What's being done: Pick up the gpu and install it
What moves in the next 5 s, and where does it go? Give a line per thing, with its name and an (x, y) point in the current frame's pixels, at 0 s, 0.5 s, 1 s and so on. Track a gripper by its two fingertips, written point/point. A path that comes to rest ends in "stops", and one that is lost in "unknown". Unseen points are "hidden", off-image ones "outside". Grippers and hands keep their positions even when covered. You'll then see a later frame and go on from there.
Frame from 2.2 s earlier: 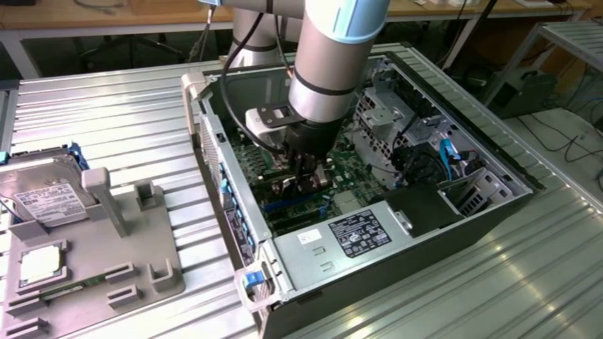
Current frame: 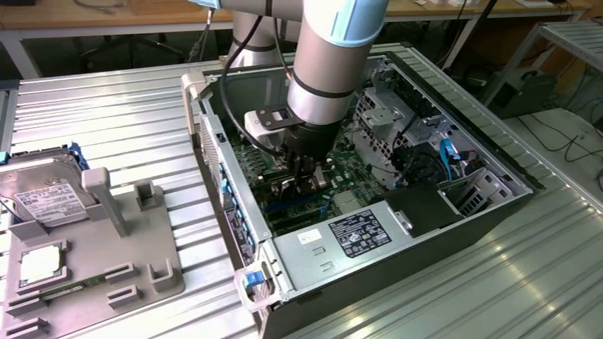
gripper: (291, 186)/(295, 194) (291, 188)/(295, 196) (289, 189)/(293, 197) (289, 190)/(293, 198) (289, 190)/(293, 198) (289, 189)/(293, 198) (288, 187)/(294, 199) (288, 180)/(296, 195) (290, 171)/(298, 186) (291, 166)/(299, 181) (293, 171)/(296, 177)

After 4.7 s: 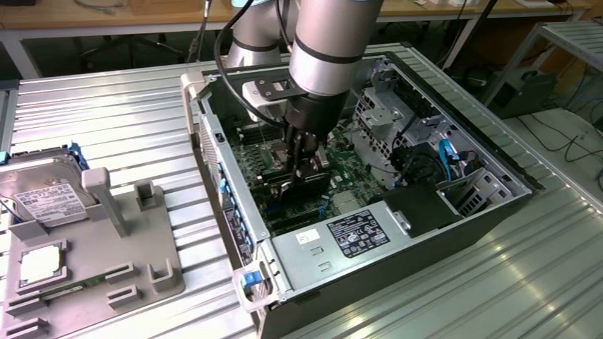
gripper: (292, 169)/(297, 179) (294, 173)/(295, 175) (294, 174)/(295, 174) (295, 174)/(295, 174) (294, 174)/(295, 174) (288, 175)/(289, 175) (284, 177)/(284, 177) (275, 181)/(275, 181) (271, 182)/(271, 182) (262, 183)/(262, 184) (255, 182)/(255, 183)

